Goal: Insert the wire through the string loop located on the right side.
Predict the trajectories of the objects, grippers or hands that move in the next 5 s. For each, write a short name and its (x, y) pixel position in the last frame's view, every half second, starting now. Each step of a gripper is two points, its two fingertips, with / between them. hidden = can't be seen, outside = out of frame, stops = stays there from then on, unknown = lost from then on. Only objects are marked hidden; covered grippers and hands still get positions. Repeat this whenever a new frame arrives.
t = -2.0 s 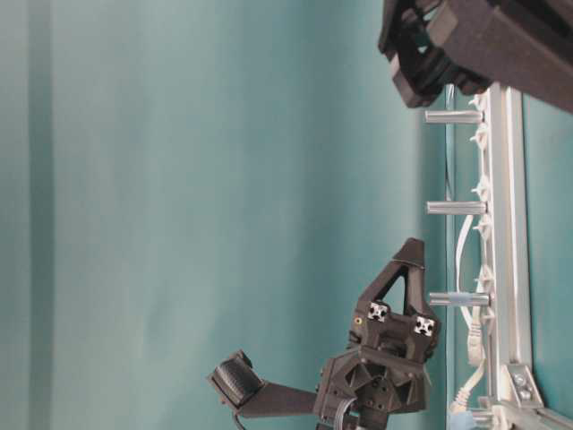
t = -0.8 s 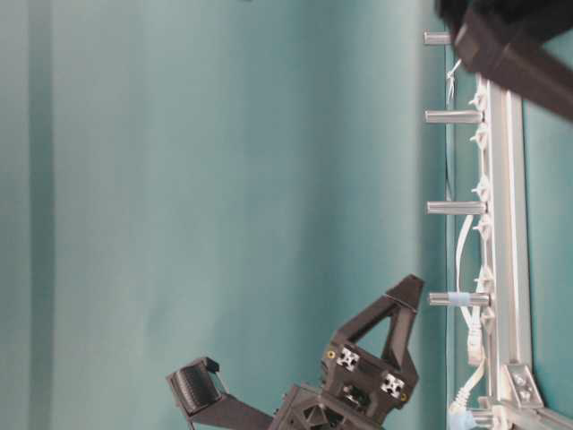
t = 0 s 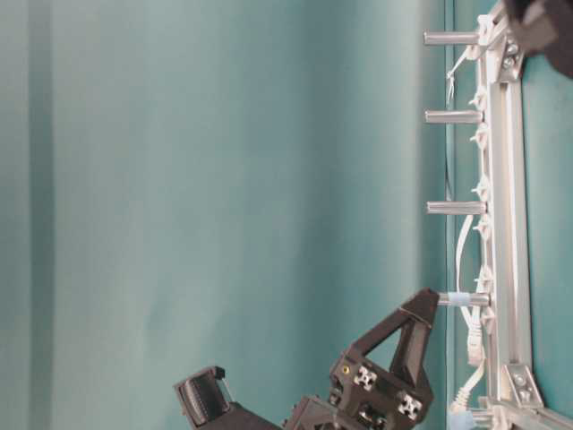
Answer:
left gripper: (431, 289)/(434, 292) (455, 316)/(458, 320) (457, 317)/(460, 321) (457, 317)/(460, 321) (457, 317)/(460, 321) (455, 316)/(459, 319) (450, 316)/(454, 320) (453, 317)/(457, 321) (458, 319)/(463, 323) stops

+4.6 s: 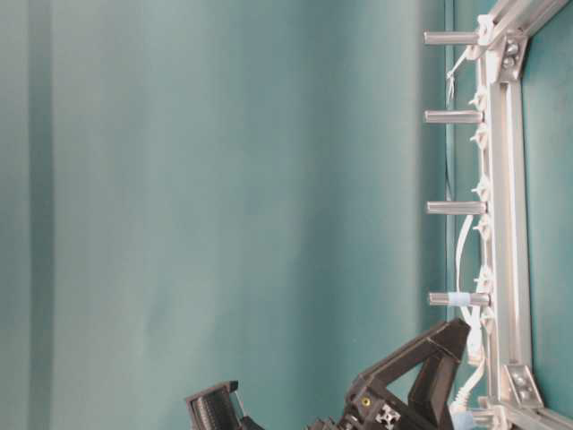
left gripper: (461, 320)/(466, 324) (461, 320)/(466, 324) (462, 320)/(466, 324) (462, 320)/(466, 324) (462, 320)/(466, 324) (462, 320)/(466, 324) (457, 316)/(462, 321) (461, 313)/(466, 318) (455, 304)/(467, 309) outside outside

